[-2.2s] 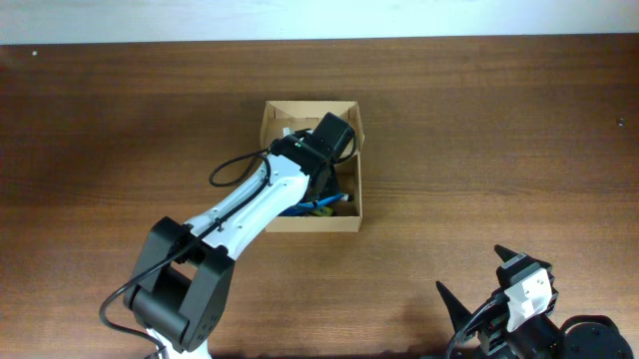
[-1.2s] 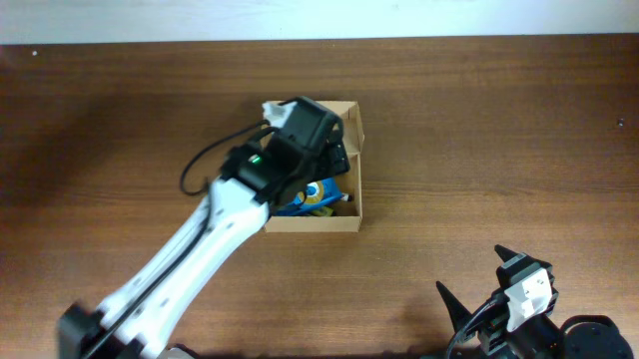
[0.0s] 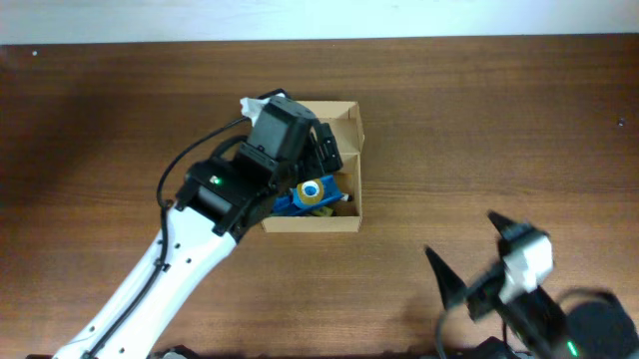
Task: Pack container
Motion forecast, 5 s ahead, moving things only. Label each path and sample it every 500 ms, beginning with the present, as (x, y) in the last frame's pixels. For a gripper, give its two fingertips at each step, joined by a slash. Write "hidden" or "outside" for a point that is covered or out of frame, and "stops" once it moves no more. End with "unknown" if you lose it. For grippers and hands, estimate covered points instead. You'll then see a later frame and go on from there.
cardboard box with hinged lid: (312, 167) (312, 167) (312, 167) (312, 167) (311, 162) (310, 155) (310, 153) (308, 165) (310, 185) (310, 190) (310, 190)
robot's left gripper: (277, 157)/(329, 139) (220, 129)/(231, 116) (219, 123)/(219, 123) (247, 147)/(247, 147) (270, 143)/(270, 143) (273, 130)/(273, 130) (273, 108)/(273, 108) (276, 119)/(276, 119) (265, 124)/(265, 124) (242, 126)/(242, 126) (232, 133)/(232, 133)
robot's right gripper: (425, 242)/(483, 209) (356, 129)/(396, 106) (409, 99)/(409, 99) (386, 134)/(386, 134) (357, 139)/(357, 139) (344, 121)/(344, 121) (345, 117)/(345, 117) (349, 104)/(349, 104) (334, 146)/(334, 146) (309, 183)/(309, 183) (306, 192)/(308, 191)

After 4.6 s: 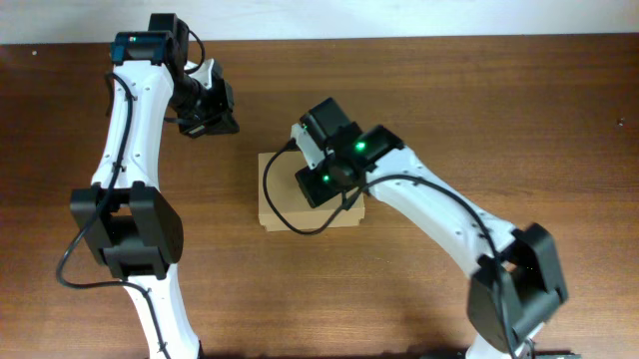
robot's left gripper: (239, 128)/(239, 128) (232, 134)/(232, 134) (201, 125)/(244, 106) (190, 106)/(241, 94) (128, 184)/(202, 195) (139, 297)/(210, 315) (162, 302)/(226, 320) (163, 305)/(226, 321) (126, 262)/(192, 258) (150, 265)/(208, 264) (164, 270)/(216, 269)
robot's right gripper: (308, 188)/(308, 188) (299, 195)/(310, 189) (274, 174)/(314, 149) (328, 183)/(370, 144) (402, 245)/(447, 190) (441, 320)/(485, 265) (446, 333)/(491, 280) stops

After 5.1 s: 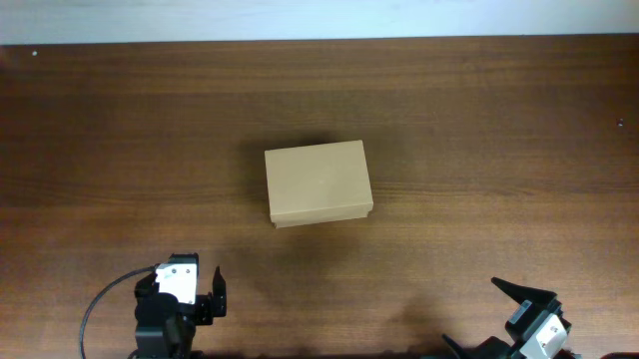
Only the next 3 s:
robot's right gripper: (445, 334)/(490, 280) (445, 334)/(490, 281) (445, 280)/(500, 251) (441, 265)/(493, 252) (437, 272)/(486, 261) stops

